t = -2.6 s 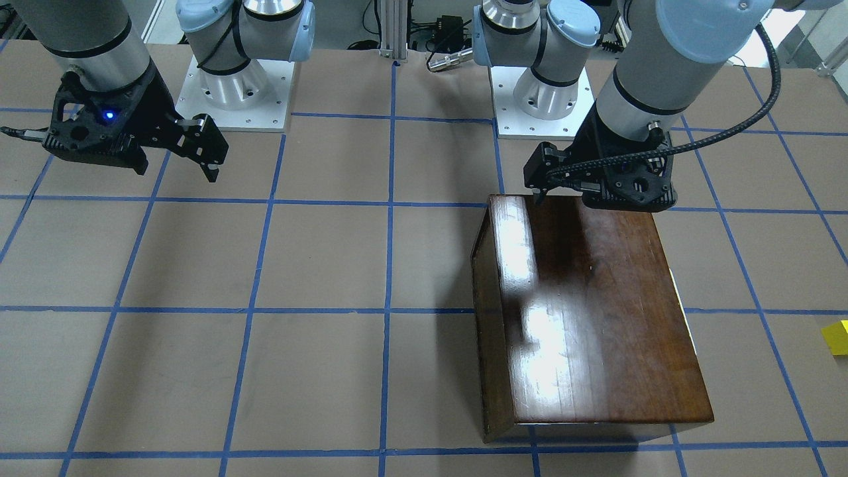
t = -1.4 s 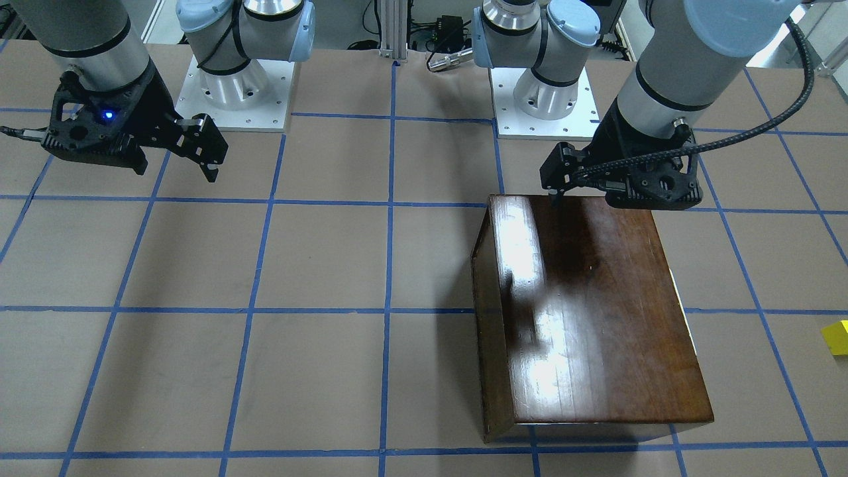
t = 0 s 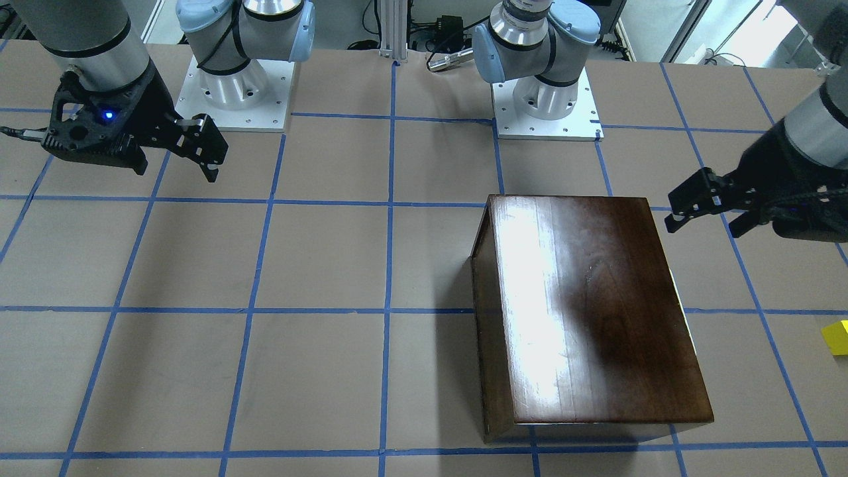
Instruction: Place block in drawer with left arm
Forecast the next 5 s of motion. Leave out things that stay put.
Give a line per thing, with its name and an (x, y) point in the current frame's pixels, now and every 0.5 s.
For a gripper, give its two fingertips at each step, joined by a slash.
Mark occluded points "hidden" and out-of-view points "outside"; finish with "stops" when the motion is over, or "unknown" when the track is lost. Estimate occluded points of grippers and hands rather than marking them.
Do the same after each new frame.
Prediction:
wooden drawer: (595, 315) (595, 315) (595, 315) (595, 315) (595, 315) (597, 315) (599, 315) (602, 315) (611, 315) (620, 315) (629, 315)
robot's left gripper: (730, 233)/(671, 228) (777, 264)/(724, 254) (759, 303)/(713, 293) (730, 314)/(689, 304) (719, 318)/(679, 307) (714, 320)/(675, 308) (710, 323)/(672, 311) (717, 328)/(677, 316) (730, 332)/(688, 320) (744, 334)/(700, 322) (754, 338)/(708, 325)

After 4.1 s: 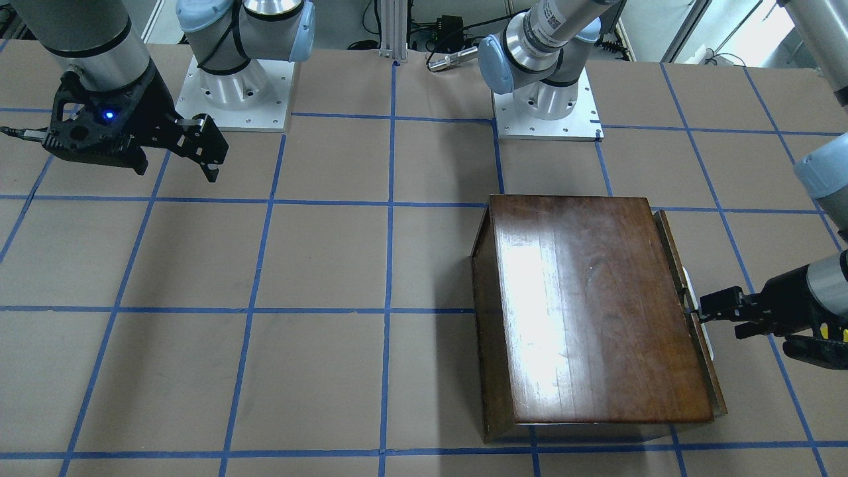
wooden drawer: (613, 315) (622, 315) (631, 315) (639, 315) (645, 315) (652, 315) (660, 315) (668, 315) (676, 315) stops
robot's left gripper: (733, 332)/(691, 320) (748, 335)/(702, 323) (757, 339)/(710, 326) (767, 341)/(719, 328) (776, 343)/(726, 330) (784, 345)/(734, 332) (794, 347)/(743, 333) (808, 351)/(756, 336) (815, 350)/(763, 335) (826, 351)/(773, 336) outside/(823, 336)

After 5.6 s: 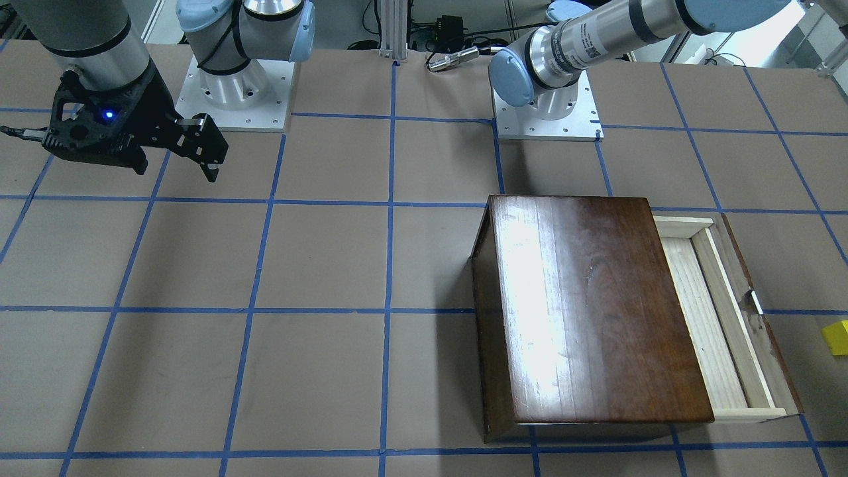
yellow block: (837, 338) (837, 338) (837, 338) hidden hidden hidden hidden (807, 317) (773, 319) (734, 321) (706, 323)
robot's left gripper: outside outside outside/(841, 342) outside/(831, 341) outside/(843, 340) outside outside (846, 321)/(811, 319) (755, 322)/(725, 322) (719, 326)/(692, 326) (722, 324)/(686, 325)

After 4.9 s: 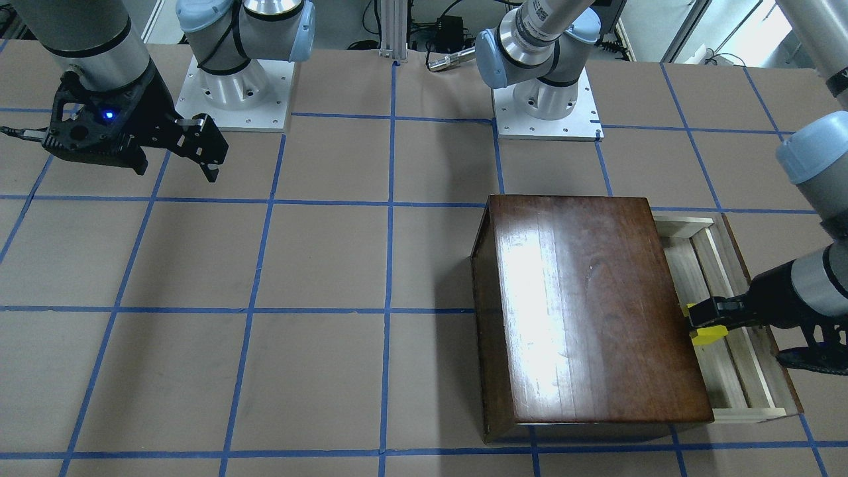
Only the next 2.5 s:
robot's left gripper: (716, 325)/(686, 325) (745, 314)/(696, 318) (743, 273)/(686, 273) (684, 243)/(621, 240) (636, 222)/(573, 218) (614, 212)/(553, 207)

